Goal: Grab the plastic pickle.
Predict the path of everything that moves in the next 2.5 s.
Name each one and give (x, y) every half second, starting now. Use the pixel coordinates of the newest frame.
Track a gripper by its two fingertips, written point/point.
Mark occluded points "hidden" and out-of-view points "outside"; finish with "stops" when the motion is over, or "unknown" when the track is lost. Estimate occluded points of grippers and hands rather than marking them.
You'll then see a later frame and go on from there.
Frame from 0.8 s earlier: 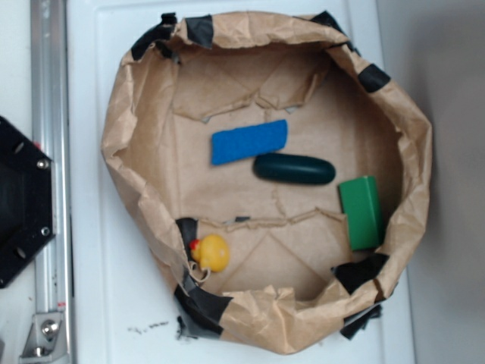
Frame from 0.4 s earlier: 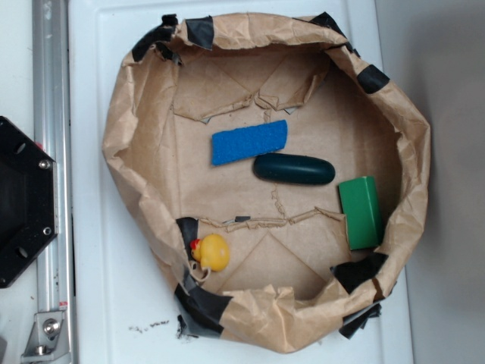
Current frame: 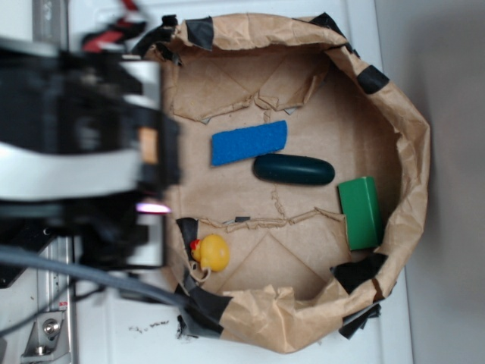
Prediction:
blue rectangular sponge: (249, 142) (249, 142) (249, 142) (249, 142) (245, 138) (213, 155)
black robot gripper: (125, 205)/(125, 133) (308, 197)/(308, 137) (335, 186)/(333, 133) (307, 190)/(304, 136) (303, 190)/(301, 139) (304, 190)/(304, 144)

